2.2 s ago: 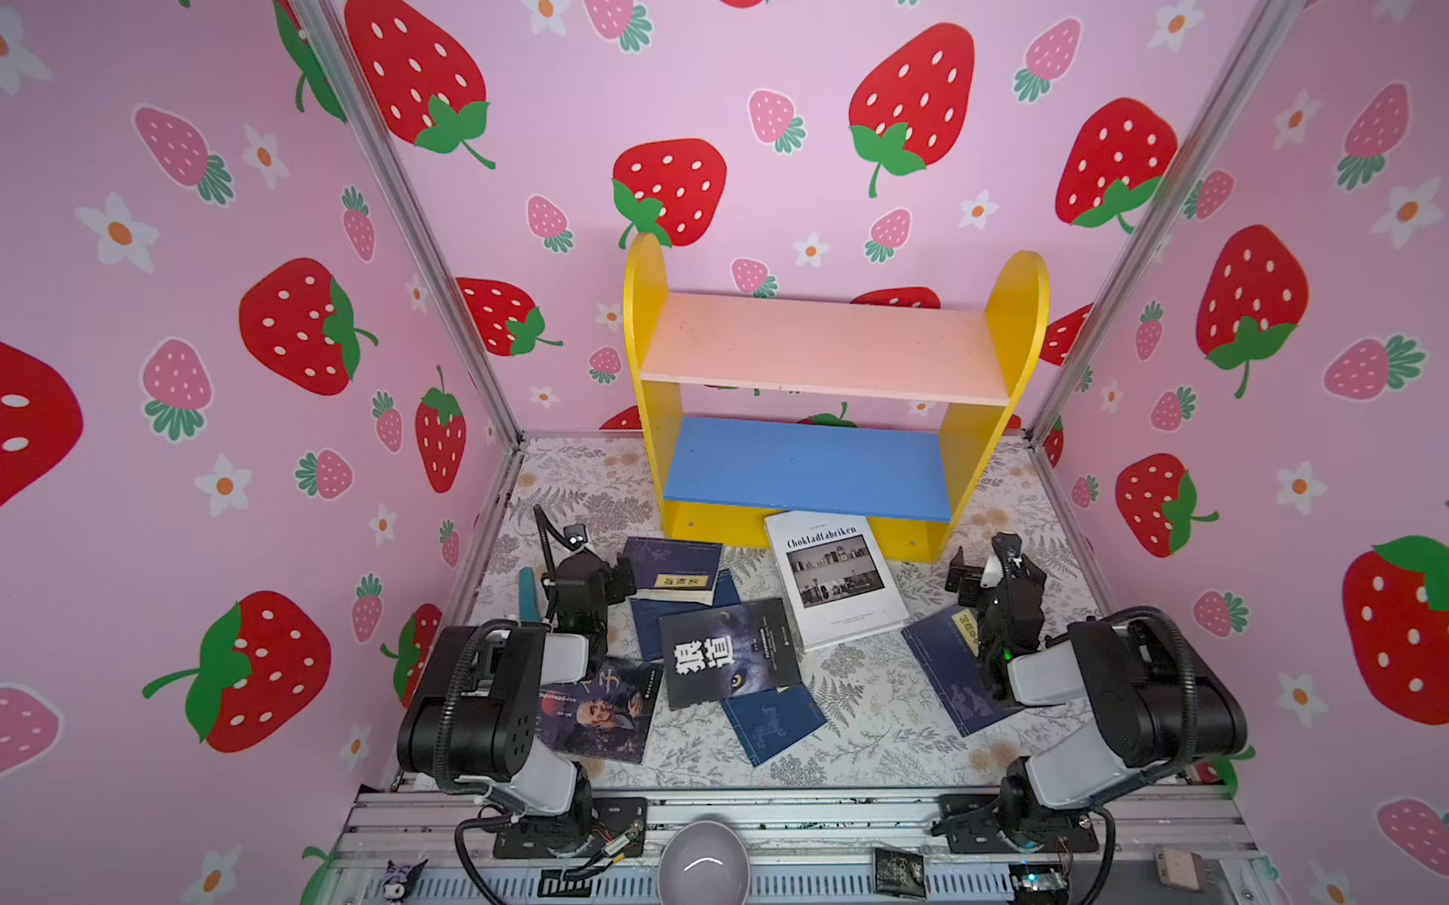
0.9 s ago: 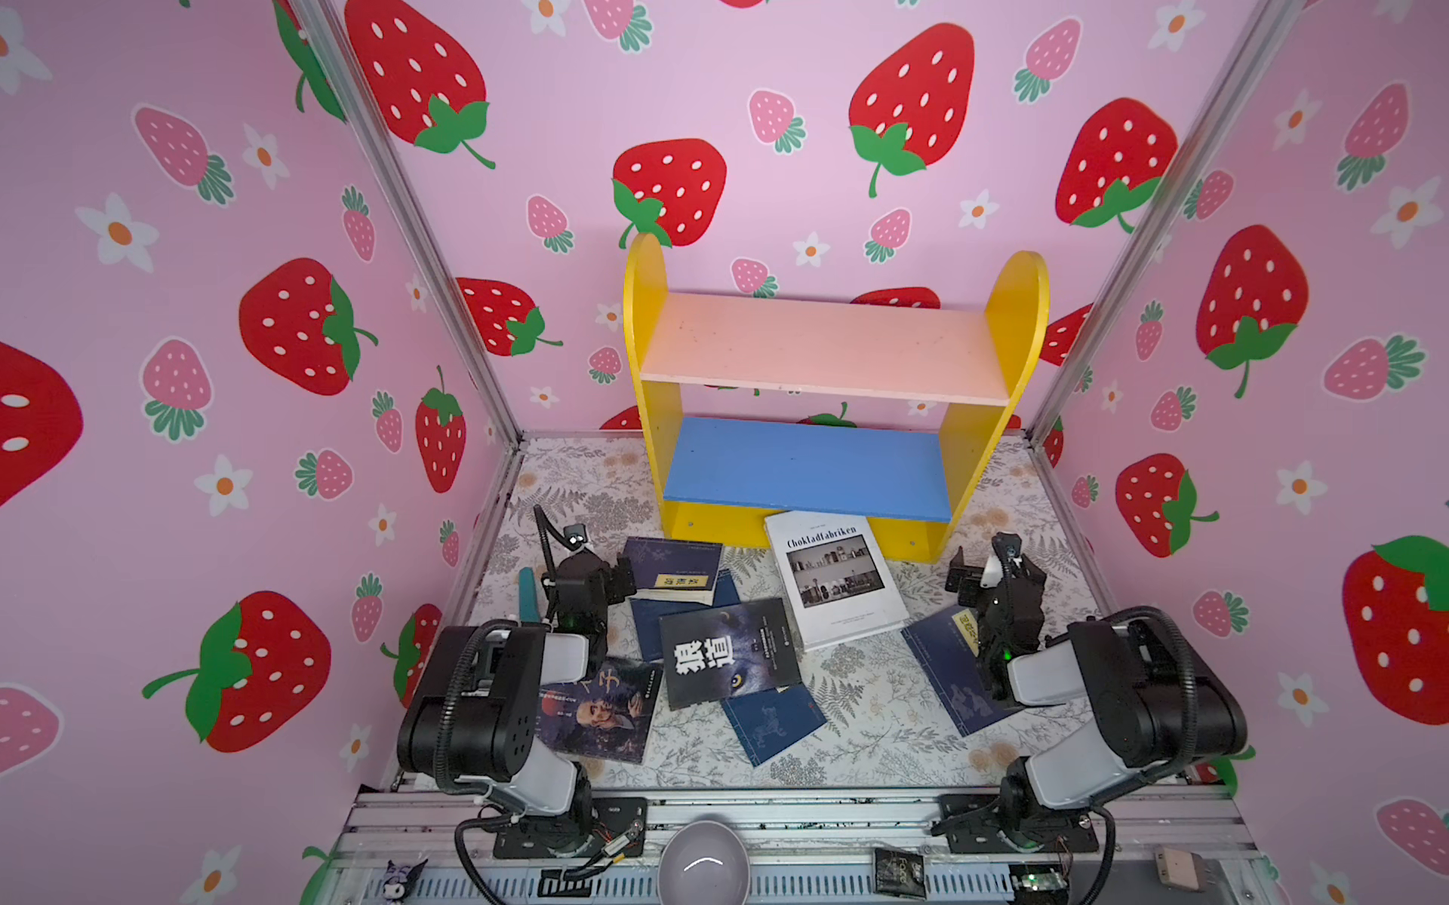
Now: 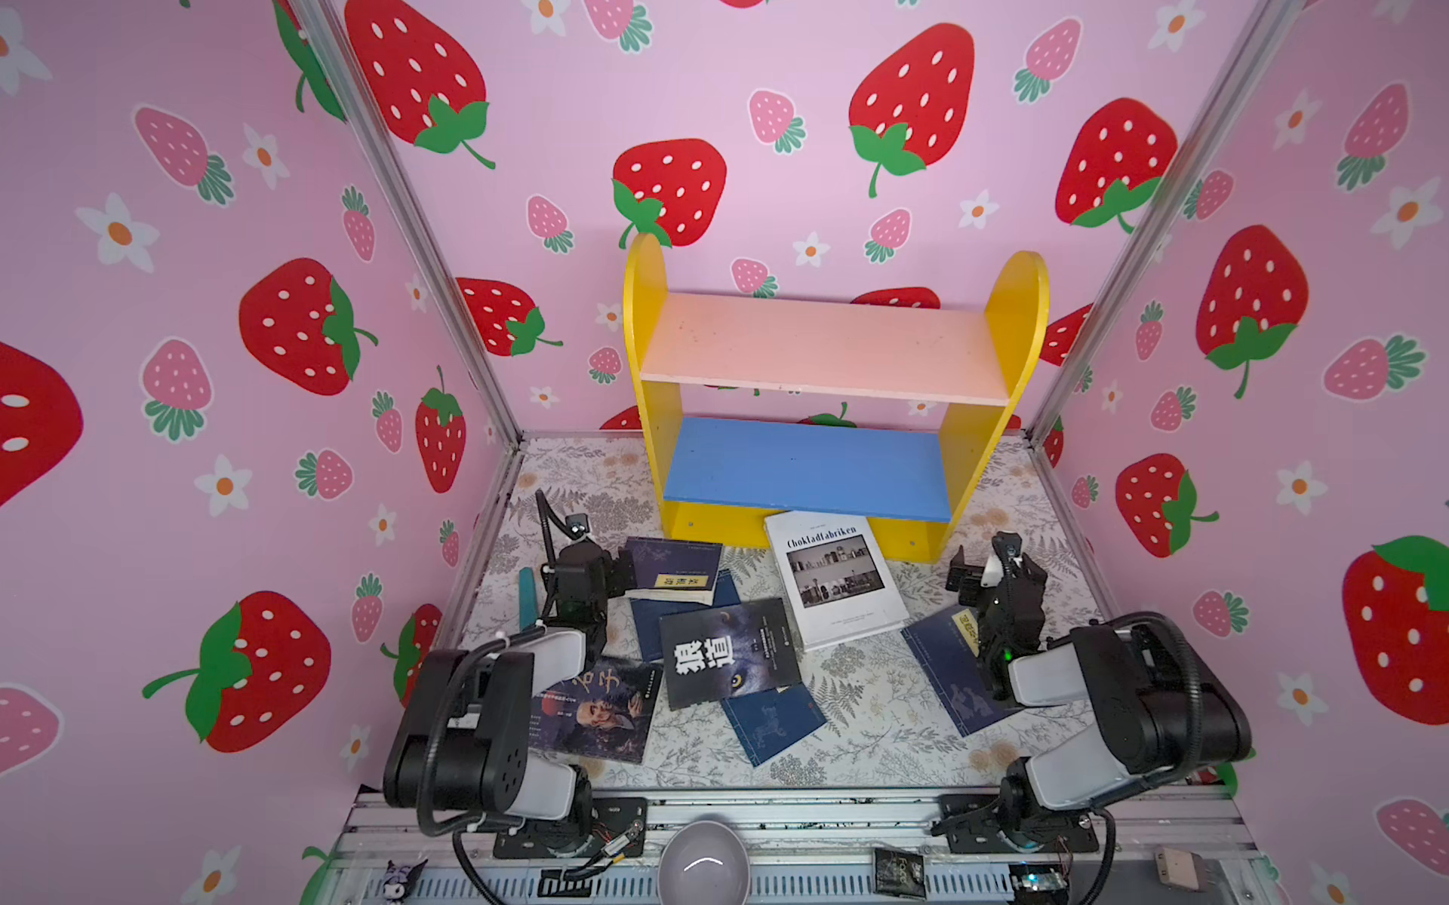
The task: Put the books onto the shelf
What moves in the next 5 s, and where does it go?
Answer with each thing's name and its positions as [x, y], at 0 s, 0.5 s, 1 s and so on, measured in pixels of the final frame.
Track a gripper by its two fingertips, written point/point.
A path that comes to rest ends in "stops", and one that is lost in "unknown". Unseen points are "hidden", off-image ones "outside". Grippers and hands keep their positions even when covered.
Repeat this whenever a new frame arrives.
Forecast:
black book with white title characters: [729, 652] [729, 652] [729, 652] [729, 652] [729, 652] [727, 652] [726, 651] [724, 647] [725, 636] [743, 604] [781, 543]
robot's left gripper: [565, 558]/[619, 550] [654, 554]/[701, 535] [672, 627]/[716, 602] [652, 650]/[703, 629] [670, 649]/[718, 628] [700, 643]/[742, 621] [664, 658]/[712, 635] [670, 668]/[717, 645] [687, 649]/[731, 626] [693, 646]/[736, 625] [706, 591]/[743, 572]
robot's right gripper: [963, 549]/[1022, 556] [903, 528]/[953, 533] [821, 589]/[859, 596] [789, 643]/[830, 643] [771, 666]/[806, 663] [757, 647]/[781, 641] [764, 652]/[795, 648] [754, 669]/[784, 664] [758, 653]/[785, 644] [767, 635]/[773, 634] [842, 534]/[847, 535]

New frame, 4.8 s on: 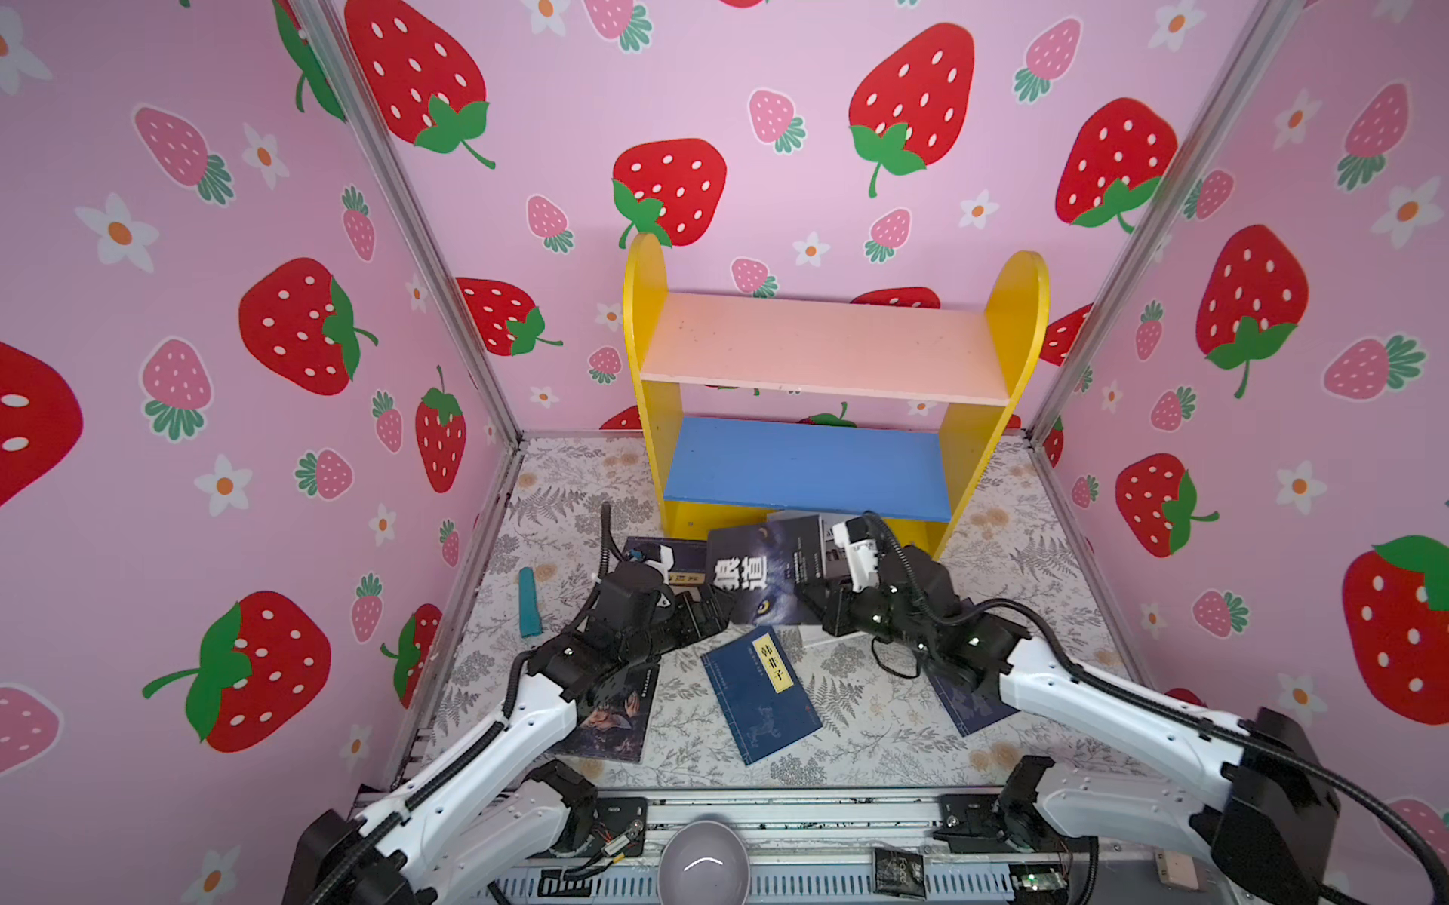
black book with white title characters: [765, 570] [804, 502] [792, 495] [777, 454] [751, 458] [745, 452] [742, 450] [738, 453] [730, 462] stops
robot's left gripper: [690, 617]/[734, 598] [734, 568]/[764, 544] [759, 521]/[774, 503] [753, 461]/[755, 457] [726, 464]/[729, 460] [725, 461]/[728, 456] [725, 458]/[728, 454] [721, 460]/[725, 455] [688, 492]/[710, 456] [632, 513]/[667, 482] [643, 538]/[680, 514]
robot's right gripper: [799, 586]/[804, 585] [836, 527]/[840, 529] [823, 521]/[826, 524] [805, 472]/[814, 480] [801, 445]/[825, 458] [788, 455]/[813, 467] [783, 461]/[808, 472] [772, 465]/[795, 474] stops

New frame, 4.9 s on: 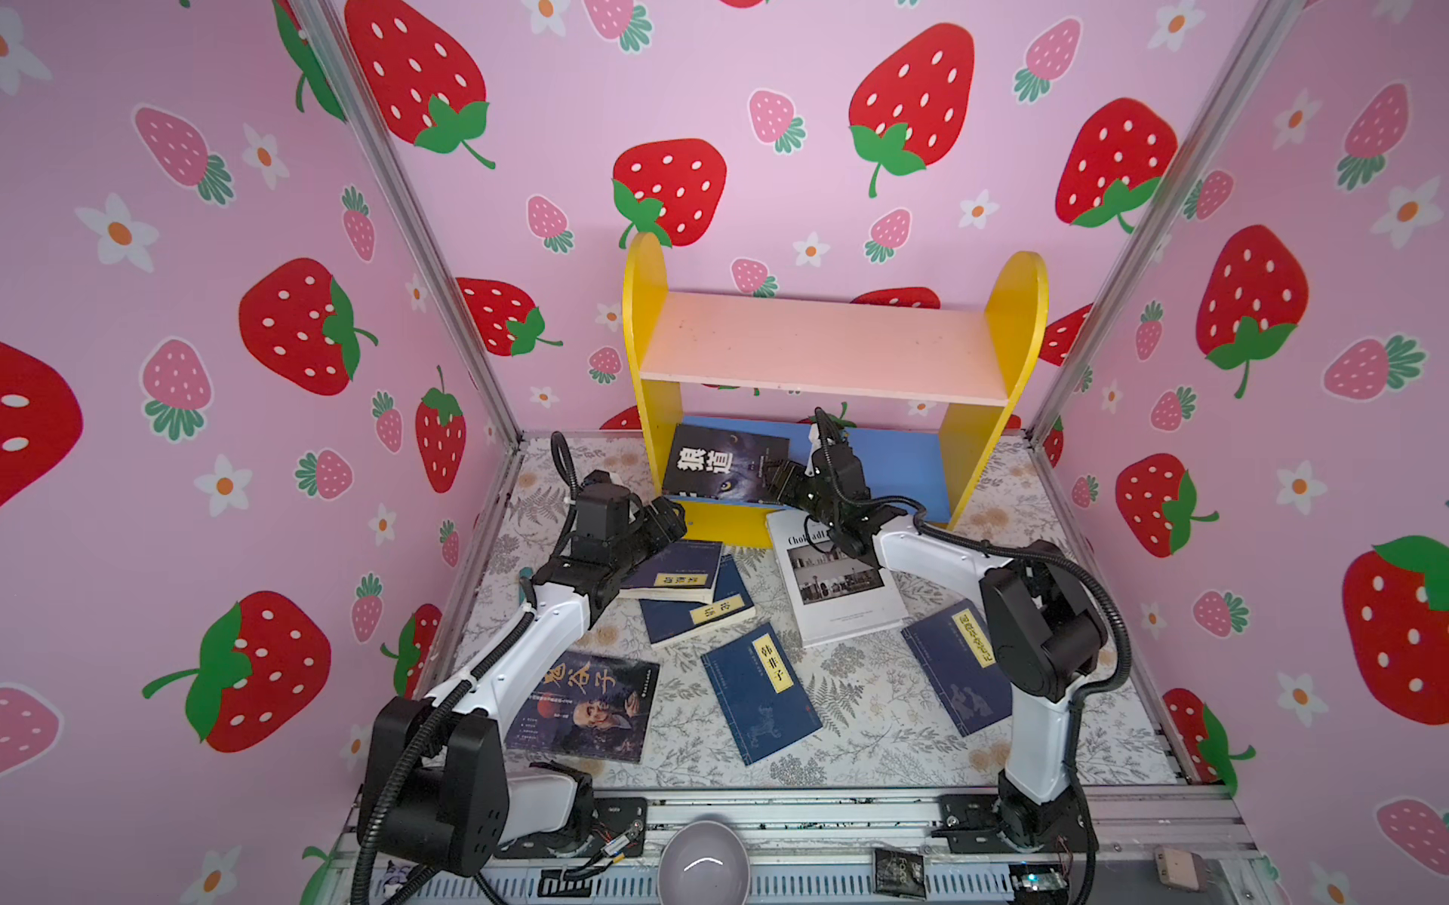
thick navy book with yellow label: [670, 568] [670, 568] [670, 568] [668, 568] [666, 569] [666, 568] [667, 566] [666, 577] [675, 599] [673, 598] [671, 587]
robot's left gripper: [644, 534]/[681, 509] [627, 603]/[663, 573] [622, 620]/[647, 583] [627, 588]/[641, 556] [634, 584]/[643, 562] [635, 570]/[640, 560] [636, 561]/[638, 557] [610, 559]/[613, 555] [633, 578]/[636, 573] [638, 581]/[641, 576] [639, 563]/[642, 558]
robot's right gripper: [762, 466]/[785, 475] [795, 494]/[825, 495] [698, 563]/[724, 549] [678, 580]/[699, 569] [675, 577]/[697, 567] [669, 563]/[695, 546] [668, 580]/[696, 553] [684, 591]/[712, 545] [728, 651]/[749, 602] [706, 640]/[716, 615] [697, 621]/[700, 615]

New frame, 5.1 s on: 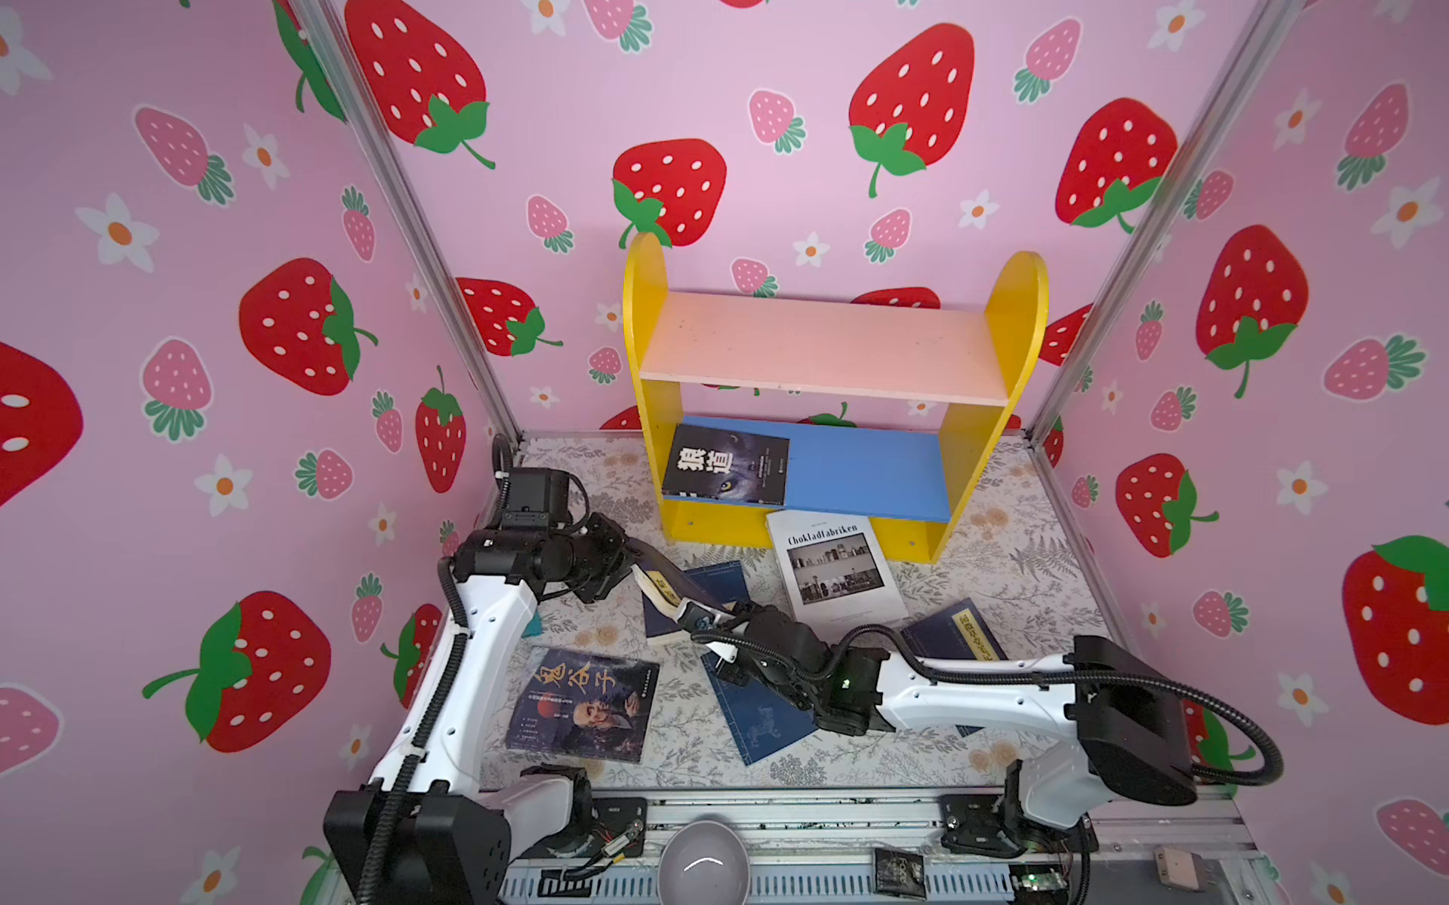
thick navy book with yellow label: [670, 584] [700, 511] [729, 428] [730, 399] [733, 397] [733, 386] [802, 433] [806, 453] [824, 460] [837, 466] [849, 468]
robot's left gripper: [641, 560]/[644, 555] [622, 511]/[649, 476] [657, 497]/[689, 489] [697, 446]/[722, 446] [736, 418]/[742, 420] [715, 409]/[723, 412] [779, 468]/[784, 474] [791, 466]/[794, 471] [813, 470]/[815, 475] [830, 478]/[831, 483] [834, 477]/[836, 500]
robot's right gripper: [698, 619]/[701, 613] [741, 534]/[745, 531] [772, 452]/[773, 451] [774, 442]/[771, 443] [784, 440]/[781, 441] [824, 422]/[823, 433] [852, 409]/[861, 426] [853, 444]/[860, 472] [862, 446]/[870, 472] [859, 460]/[871, 484] [878, 470]/[879, 471]

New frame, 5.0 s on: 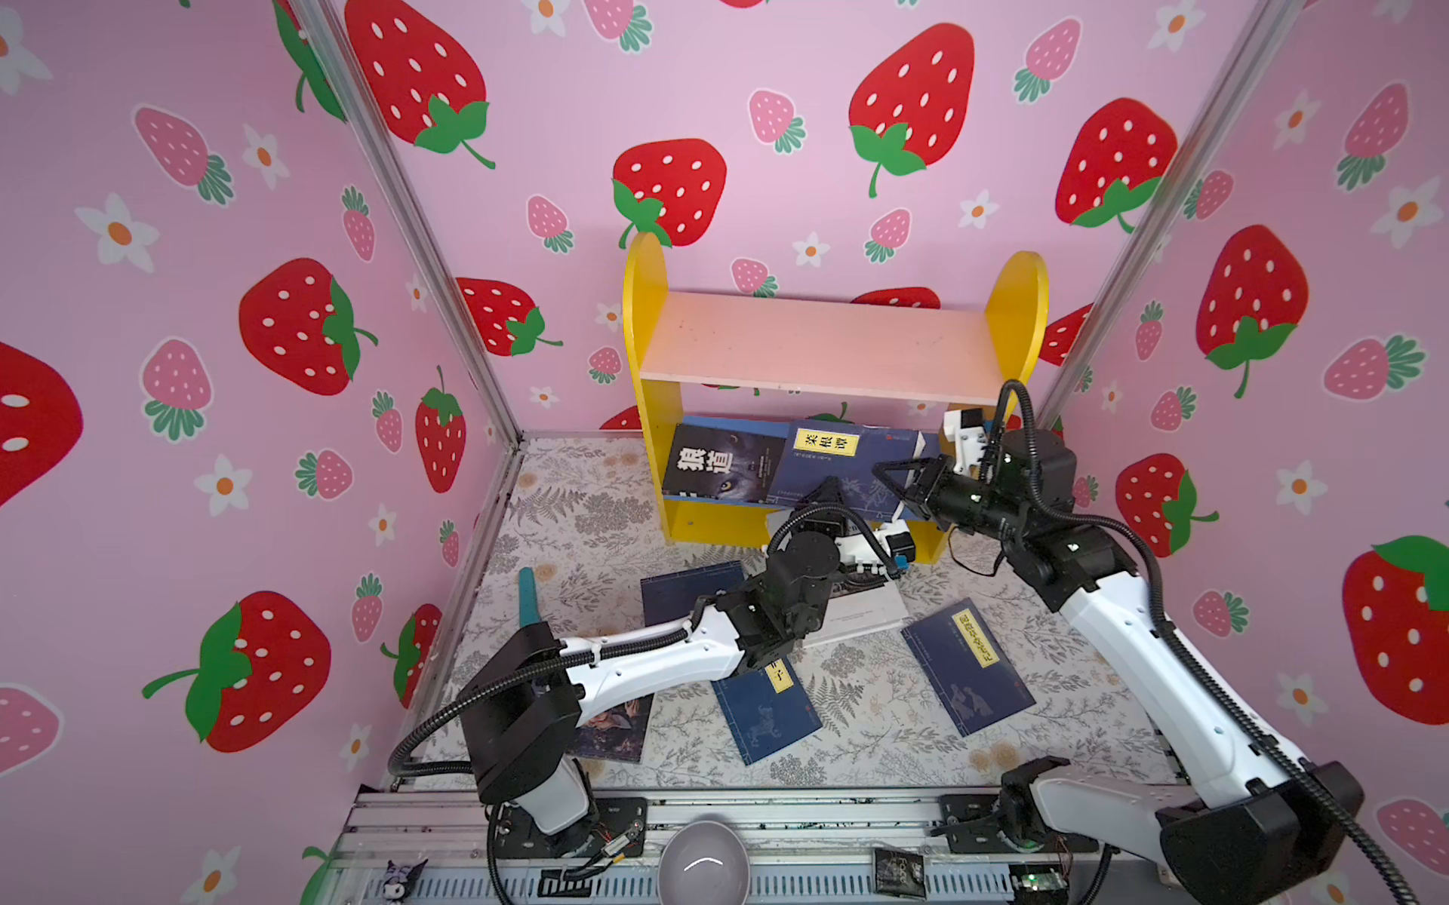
thick navy book with yellow label: [849, 468] [858, 459] [851, 434] [829, 400] [798, 342] [780, 315] [770, 313] [735, 314] [723, 307] [720, 319] [718, 335]
robot's left gripper: [834, 477]/[836, 500] [772, 476]/[817, 520] [688, 457]/[731, 454] [770, 437]/[784, 417] [760, 391]/[763, 386] [733, 360]/[750, 336] [757, 351]/[769, 333] [736, 337]/[738, 333] [729, 323]/[730, 318] [726, 336]/[729, 326] [715, 357]/[724, 332]
robot's right gripper: [878, 470]/[879, 471] [886, 457]/[888, 460] [889, 435]/[890, 435] [865, 406]/[865, 407] [838, 352]/[838, 354] [817, 321]/[817, 323] [808, 318]/[808, 321] [810, 305]/[824, 322] [782, 286]/[813, 294] [761, 319]/[795, 325] [763, 319]/[797, 324]

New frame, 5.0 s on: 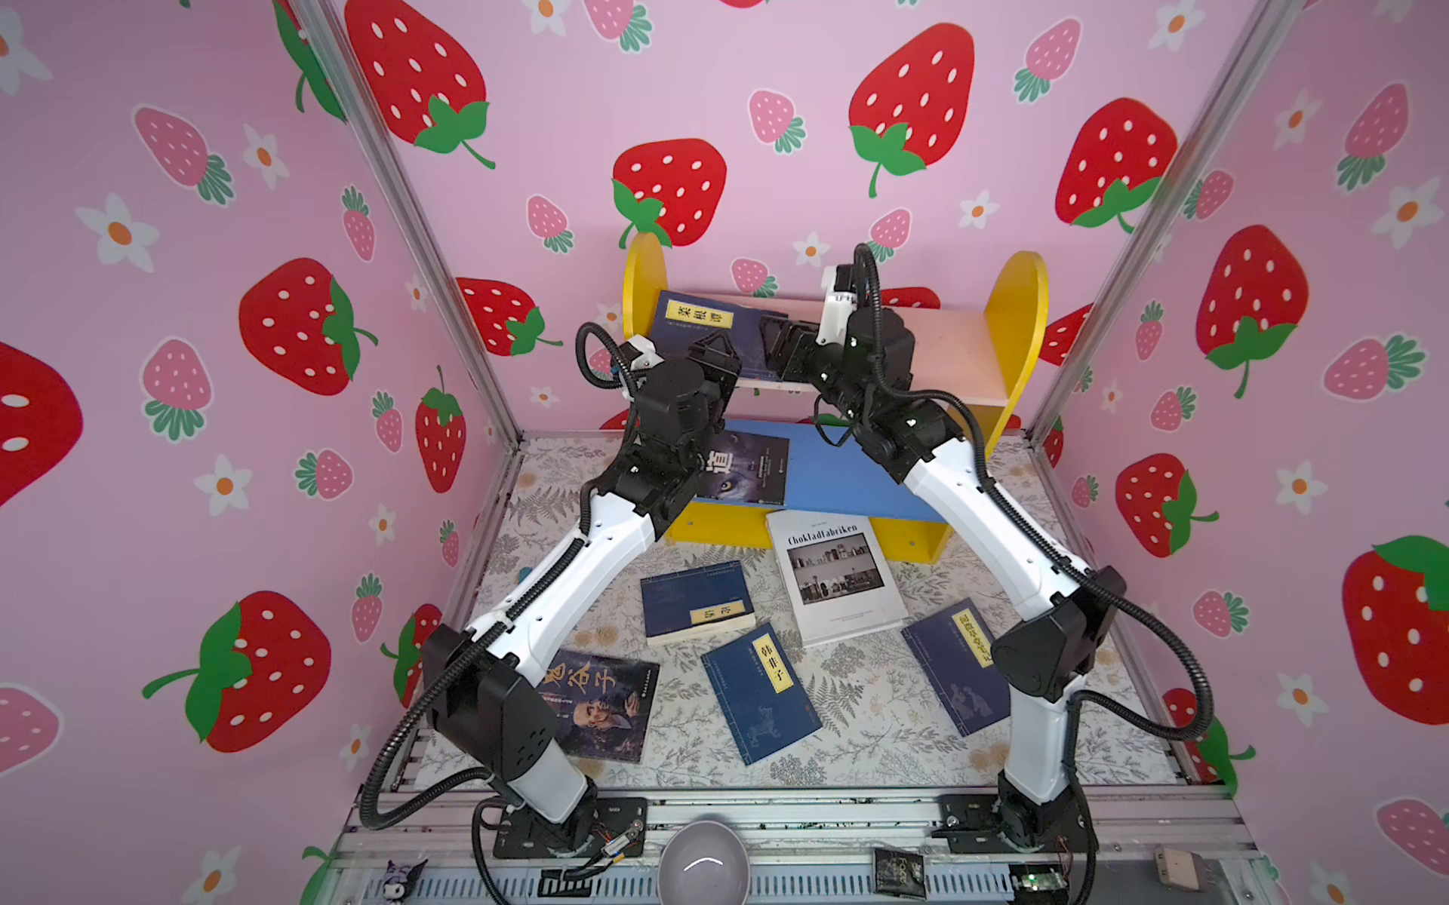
robot's left gripper: [715, 357]/[724, 332] [694, 383]/[727, 346] [708, 383]/[736, 350] [712, 374]/[737, 335] [717, 362]/[735, 319] [701, 391]/[719, 349] [571, 357]/[617, 323] [616, 342]/[668, 330] [621, 309]/[673, 300] [632, 304]/[678, 292] [635, 304]/[674, 288]
robot's right gripper: [763, 319]/[797, 324] [760, 319]/[797, 324] [784, 359]/[832, 345] [748, 408]/[788, 376] [741, 391]/[780, 361] [745, 373]/[777, 351] [751, 371]/[802, 347] [766, 319]/[811, 319] [747, 324]/[788, 333] [722, 319]/[756, 328] [726, 309]/[760, 316]

